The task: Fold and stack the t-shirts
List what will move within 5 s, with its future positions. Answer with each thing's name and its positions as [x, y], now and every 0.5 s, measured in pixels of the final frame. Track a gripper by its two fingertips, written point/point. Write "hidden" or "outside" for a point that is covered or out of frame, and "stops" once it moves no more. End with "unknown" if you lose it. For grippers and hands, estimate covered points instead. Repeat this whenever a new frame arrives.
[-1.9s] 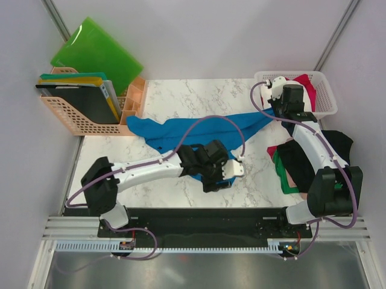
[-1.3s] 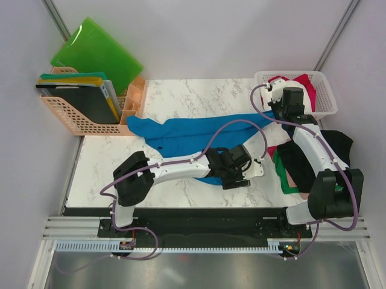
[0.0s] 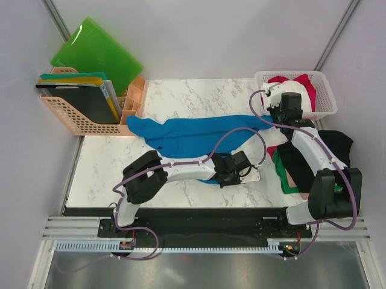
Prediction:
blue t-shirt: [199, 141] [195, 107] [199, 106] [204, 106] [202, 107] [196, 131] [207, 161] [204, 155] [201, 148] stops
robot's left gripper: [227, 180]/[227, 180] [119, 69]/[119, 69] [93, 98]/[93, 98] [65, 75]/[65, 75] [52, 64]/[52, 64] outside [110, 95]/[110, 95] [134, 98]/[134, 98] [135, 90]/[135, 90] [125, 83]/[137, 89] [107, 84]/[123, 90]
robot's right gripper: [279, 117]/[279, 117] [291, 102]/[291, 102] [333, 90]/[333, 90] [350, 67]/[350, 67] [370, 56]/[370, 56] outside [307, 101]/[307, 101] [278, 114]/[278, 114] [264, 92]/[264, 92] [257, 84]/[271, 78] [269, 85]/[288, 81]

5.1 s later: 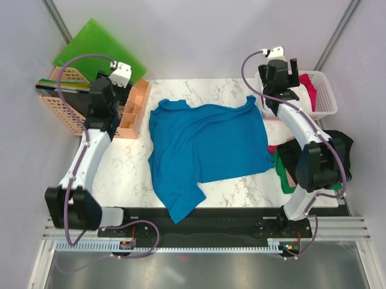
robot's left gripper: [102, 83]/[120, 88] [106, 95]/[124, 102] [134, 117]/[147, 127] [155, 104]/[165, 111] [157, 95]/[168, 99] [157, 105]/[166, 109] [159, 108]/[159, 108] [153, 97]/[153, 97] [143, 93]/[154, 100] [154, 106]/[165, 115] [153, 153]/[160, 163]
robot's right gripper: [275, 78]/[296, 75] [269, 91]/[291, 84] [257, 141]/[273, 128] [255, 153]/[270, 140] [256, 152]/[271, 140] [257, 156]/[272, 144] [257, 158]/[271, 146] [256, 162]/[270, 150] [256, 162]/[271, 151] [256, 163]/[271, 151] [254, 165]/[269, 153]

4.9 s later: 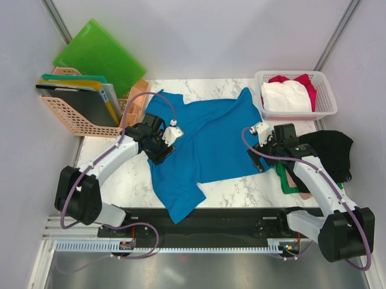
robot's left gripper: [156, 152]/[163, 161] [154, 144]/[161, 153] [168, 142]/[175, 150] [187, 141]/[193, 150] [182, 127]/[189, 137] [163, 132]/[166, 135] [159, 139]/[164, 144] [161, 141]/[166, 147] [162, 139]/[162, 139] [150, 139]/[150, 139] [158, 139]/[164, 145]

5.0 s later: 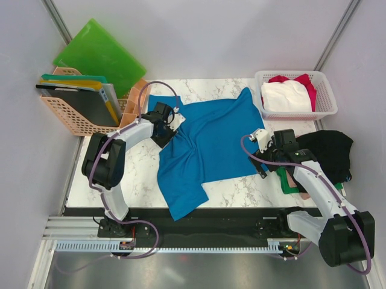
robot's left gripper: [158, 139]/[164, 146] [162, 135]/[168, 140] [164, 134]/[165, 136] [158, 139]/[158, 139] [146, 137]/[146, 137] [137, 132]/[145, 140] [125, 133]/[135, 144] [149, 156]/[156, 173] [167, 189]/[167, 207] [178, 201]/[175, 220] [178, 211]/[174, 228]

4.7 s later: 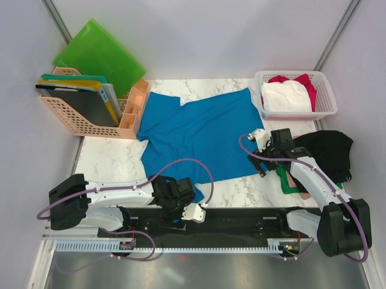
blue t-shirt: [198, 145] [198, 145] [199, 143] [199, 141] stops
robot's left gripper: [176, 211]/[170, 229] [178, 217]/[178, 217] [176, 192]/[176, 192] [162, 178]/[162, 178] [152, 169]/[152, 169] [150, 160]/[150, 160] [153, 154]/[153, 154] [155, 158]/[155, 158] [140, 157]/[149, 170] [161, 146]/[170, 163] [162, 166]/[169, 181]

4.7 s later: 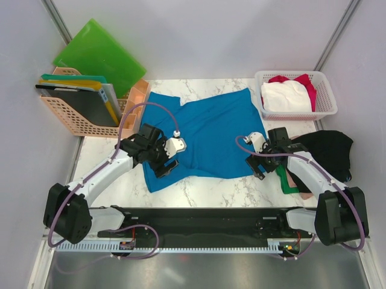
robot's left gripper: [162, 158]/[169, 173] [160, 172]/[167, 187] [156, 170]/[162, 188] [142, 177]/[148, 195] [144, 165]/[152, 183] [146, 153]/[156, 171] [147, 153]/[157, 169] [152, 149]/[161, 166] [163, 156]/[169, 172] [167, 165]/[168, 166] [164, 163]/[164, 163]
robot's right gripper: [255, 175]/[267, 162] [254, 174]/[267, 161] [254, 174]/[267, 161] [254, 174]/[267, 161] [254, 174]/[267, 161] [262, 171]/[271, 161] [260, 177]/[268, 167] stops

